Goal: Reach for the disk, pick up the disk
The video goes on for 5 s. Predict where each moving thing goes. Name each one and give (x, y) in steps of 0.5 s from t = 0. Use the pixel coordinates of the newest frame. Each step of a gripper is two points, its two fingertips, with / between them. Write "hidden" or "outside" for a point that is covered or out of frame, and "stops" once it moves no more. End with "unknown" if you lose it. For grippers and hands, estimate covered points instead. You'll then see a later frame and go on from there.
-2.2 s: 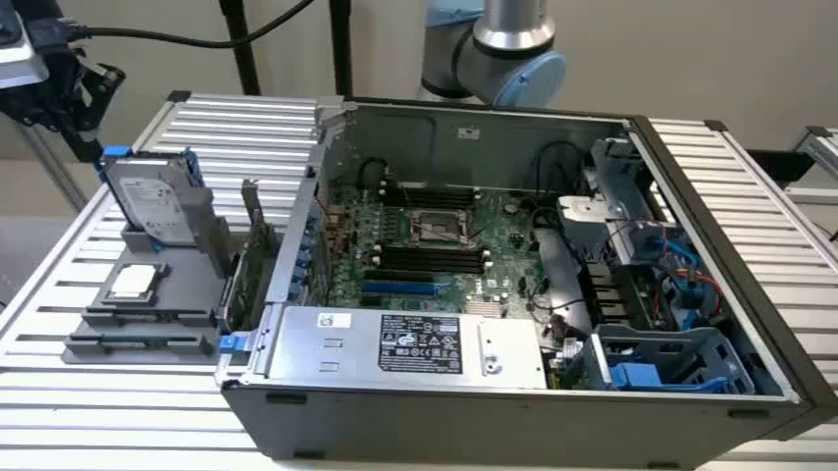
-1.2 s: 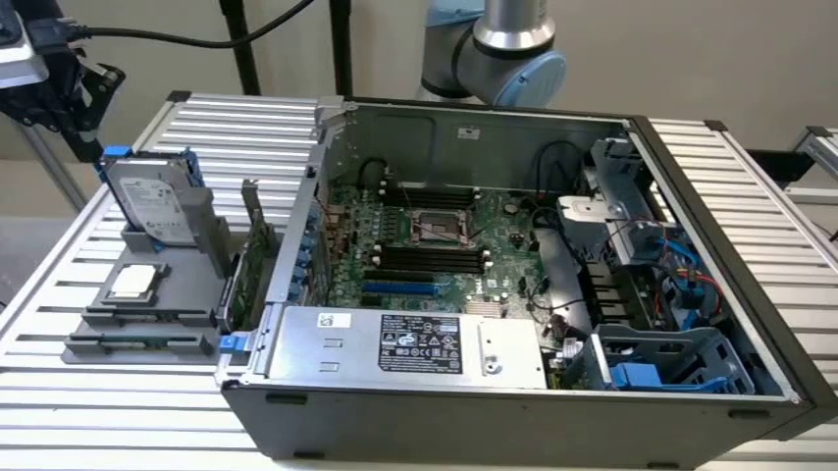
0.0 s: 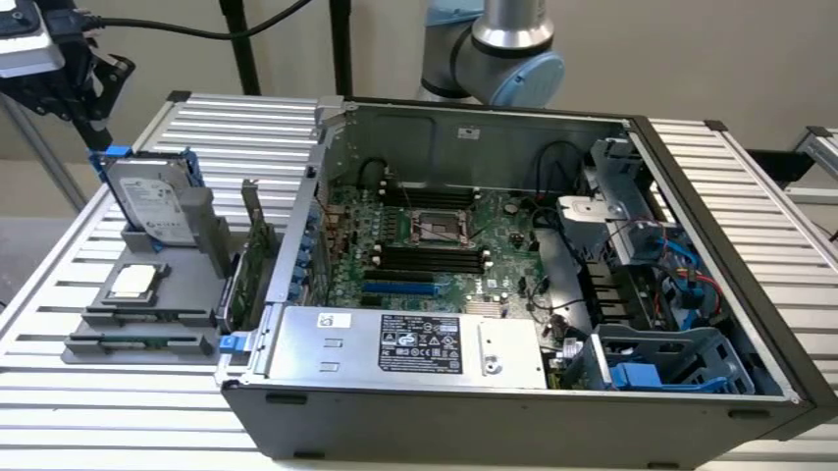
gripper: (109, 147)/(108, 147) (109, 141)/(108, 141) (105, 136)/(105, 136) (102, 132)/(102, 132) stops

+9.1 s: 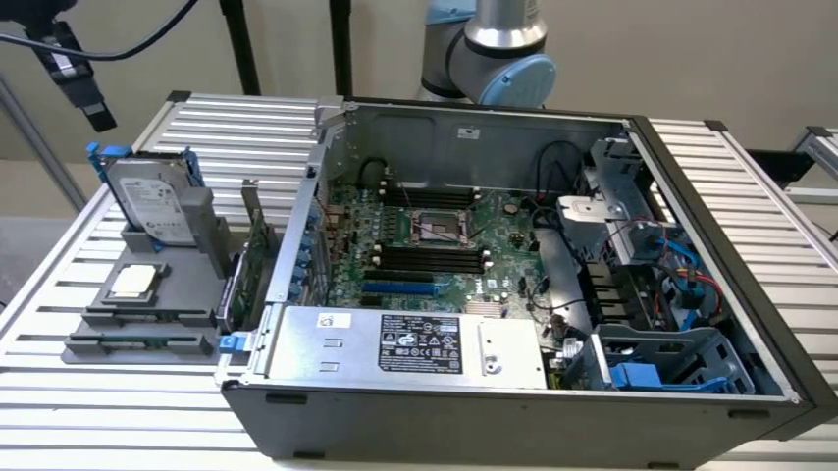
gripper: (110, 130)/(109, 130) (110, 131)/(110, 130) (110, 131)/(110, 131) (109, 133)/(109, 132) (107, 134)/(107, 134) (106, 135)/(106, 135) (106, 137)/(106, 137) (106, 137)/(106, 137) (105, 139)/(107, 136) (101, 145)/(112, 130) (100, 152)/(116, 129)

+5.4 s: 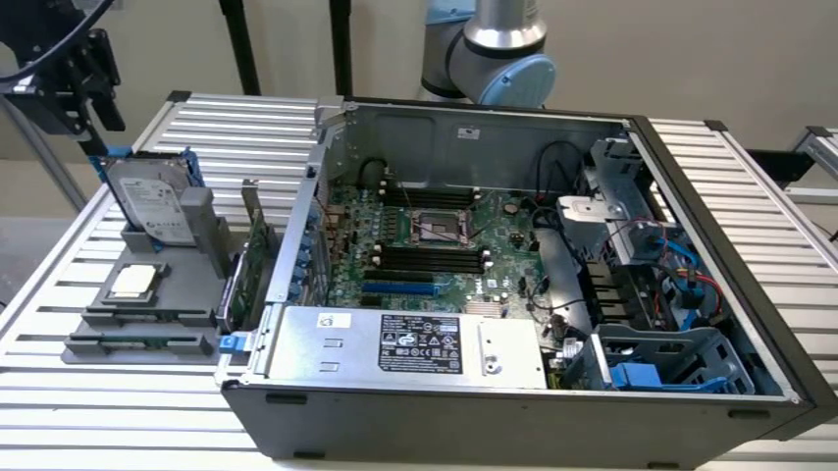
gripper: (103, 157)/(118, 134) (106, 163)/(122, 139) (109, 167)/(125, 143) (112, 172)/(128, 148) (115, 177)/(131, 154) (118, 183)/(133, 159) (119, 187)/(135, 163) stops

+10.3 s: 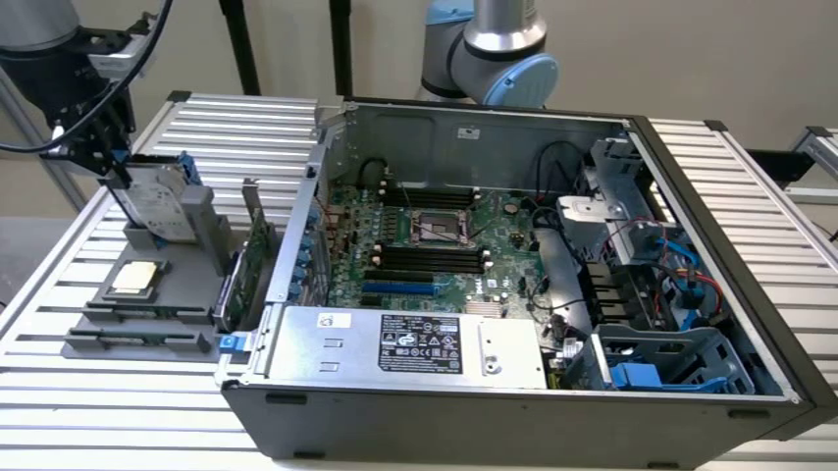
hard disk in blue caddy: (160, 200) (159, 199) (157, 196) (155, 191) (154, 184) (150, 175) (146, 162) (142, 145) (140, 126) (140, 108) (144, 93)
gripper: (125, 189)/(132, 175) (125, 189)/(132, 175) (123, 185)/(131, 172) (120, 178)/(127, 165) (117, 174)/(125, 161) (112, 165)/(120, 151) (105, 150)/(114, 137) (97, 132)/(106, 119) (91, 109)/(100, 97) (89, 89)/(99, 77) (93, 70)/(103, 58)

